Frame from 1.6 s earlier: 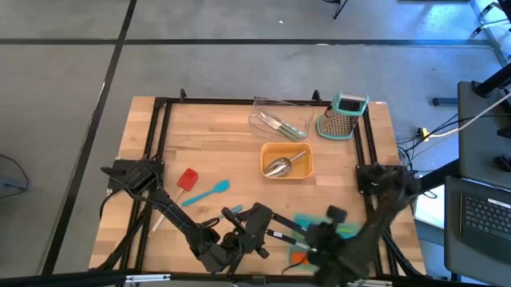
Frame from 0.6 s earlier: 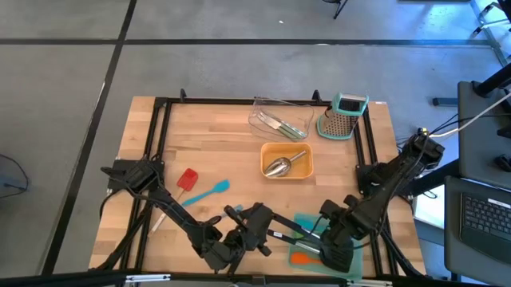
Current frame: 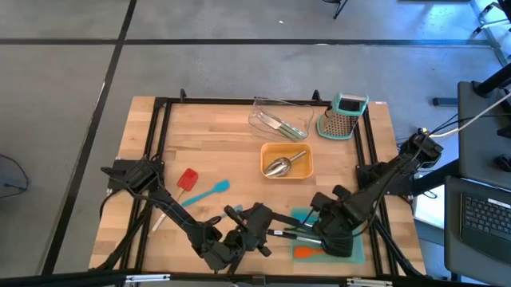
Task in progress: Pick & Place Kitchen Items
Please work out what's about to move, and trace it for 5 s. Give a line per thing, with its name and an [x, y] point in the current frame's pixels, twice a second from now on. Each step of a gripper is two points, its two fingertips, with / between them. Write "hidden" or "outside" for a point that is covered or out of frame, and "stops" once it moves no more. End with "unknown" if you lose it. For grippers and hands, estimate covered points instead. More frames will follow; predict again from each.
robot's left gripper: [263, 204]/[272, 215] [260, 206]/[269, 216] [257, 236]/[264, 251] [264, 273]/outside [247, 267]/[252, 283] [268, 254]/[272, 267] [250, 227]/[255, 239] [217, 186]/[221, 192] [234, 170]/[237, 175] [245, 166]/[246, 171] [232, 181]/[233, 186]
robot's right gripper: [322, 212]/[322, 212] [314, 207]/[314, 207] [318, 211]/[318, 211] [296, 226]/[296, 226] [297, 212]/[297, 212] [309, 197]/[309, 197] [310, 197]/[310, 197] [304, 176]/[304, 176] [297, 164]/[297, 164] [298, 155]/[298, 155] [298, 154]/[298, 154]

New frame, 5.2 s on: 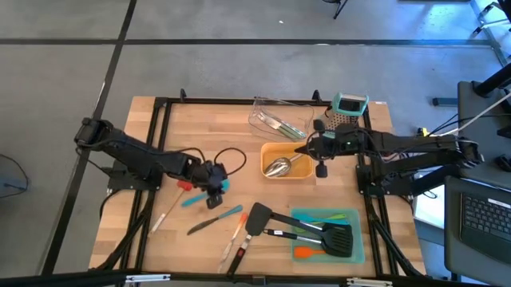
blue silicone spatula: [208, 193] [208, 193] [208, 193] [208, 193] [208, 193] [209, 194] [210, 195] [214, 193] [218, 192] [220, 191] [223, 194]
robot's left gripper: [223, 188]/[225, 193] [209, 192]/[212, 198] [208, 189]/[211, 194] [207, 191]/[209, 196] [205, 195]/[207, 200] [205, 194]/[208, 199] [210, 194]/[212, 199] [216, 194]/[216, 194] [223, 189]/[223, 190] [227, 190]/[227, 191] [230, 186]/[230, 187]
robot's right gripper: [295, 151]/[295, 151] [266, 159]/[266, 159] [239, 175]/[239, 175] [229, 176]/[229, 176] [228, 174]/[228, 174] [228, 177]/[228, 176] [230, 192]/[226, 181] [234, 190]/[230, 179] [236, 192]/[233, 182] [238, 190]/[235, 181] [240, 188]/[238, 183]

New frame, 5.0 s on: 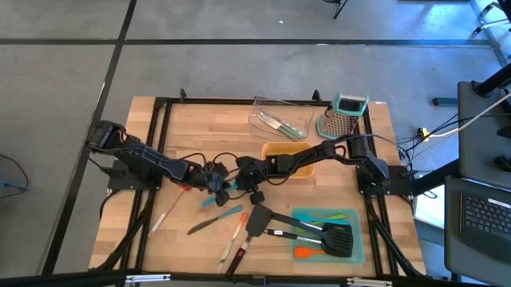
robot's right gripper: [240, 188]/[238, 183] [240, 187]/[239, 183] [240, 188]/[237, 176] [243, 190]/[241, 181] [242, 189]/[241, 184] [242, 191]/[241, 186] [243, 193]/[242, 189] [243, 190]/[241, 183] [241, 189]/[240, 183] [239, 183]/[238, 176] [238, 182]/[236, 169]

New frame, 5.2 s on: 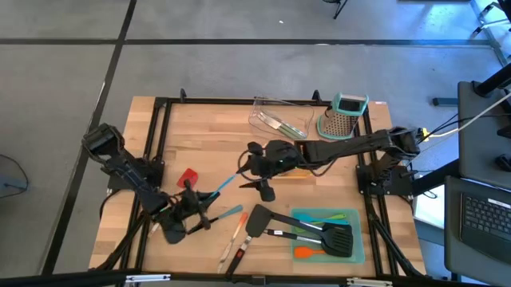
blue silicone spatula: [218, 190] [216, 208] [231, 216] [235, 211] [237, 207] [240, 203] [245, 201] [263, 196] [289, 191] hidden hidden
robot's left gripper: [220, 193]/[220, 193] [226, 206]/[226, 206] [243, 213]/[243, 214] [248, 212]/[248, 212] [253, 207]/[253, 207] [256, 204]/[256, 204] [257, 202]/[257, 204] [237, 215]/[236, 234] [228, 205]/[230, 226] stops
robot's right gripper: [239, 186]/[236, 173] [245, 214]/[238, 200] [248, 227]/[242, 210] [249, 223]/[244, 205] [248, 220]/[244, 202] [245, 212]/[242, 199] [243, 198]/[243, 196] [252, 191]/[252, 191] [287, 191]/[287, 191] [319, 212]/[319, 211] [325, 221]/[325, 220]

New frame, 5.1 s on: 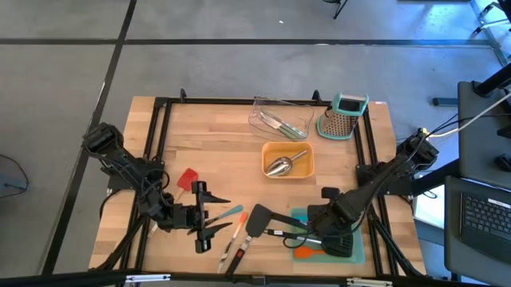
robot's left gripper: [230, 203]/[232, 223] [230, 203]/[232, 223] [232, 202]/[234, 222] [233, 202]/[235, 222] [233, 202]/[235, 222] [234, 202]/[236, 222] [251, 213]/[252, 229] [257, 243]/[263, 259] [239, 258]/[248, 270] [234, 250]/[242, 262] [232, 249]/[235, 253]
robot's right gripper: [325, 219]/[325, 218] [326, 218]/[326, 215] [322, 221]/[321, 213] [310, 221]/[308, 212] [302, 245]/[299, 236] [297, 261]/[293, 252] [310, 249]/[305, 241] [306, 240]/[302, 233] [301, 231]/[298, 223] stops

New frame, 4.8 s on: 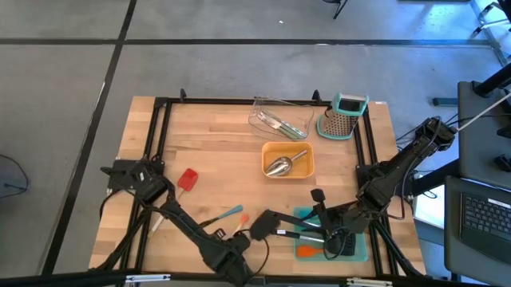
black turner with red-trimmed handle: [252, 238] [244, 234] [244, 233] [239, 236] [251, 238] [267, 241] [271, 238] [274, 236] [277, 235] [284, 239] [306, 253]
robot's left gripper: [233, 252]/[237, 257] [226, 247]/[229, 252] [222, 244]/[225, 250] [213, 254]/[216, 259] [231, 248]/[233, 254] [244, 243]/[244, 250] [249, 234]/[250, 240] [252, 232]/[253, 238] [258, 232]/[258, 239] [265, 225]/[265, 240] [256, 226]/[259, 240]
robot's right gripper: [302, 230]/[299, 222] [303, 232]/[300, 224] [300, 234]/[297, 226] [300, 235]/[297, 227] [290, 244]/[285, 234] [270, 251]/[264, 236] [266, 249]/[260, 232] [261, 236]/[258, 221] [263, 233]/[262, 229] [269, 235]/[269, 235] [299, 237]/[299, 237]

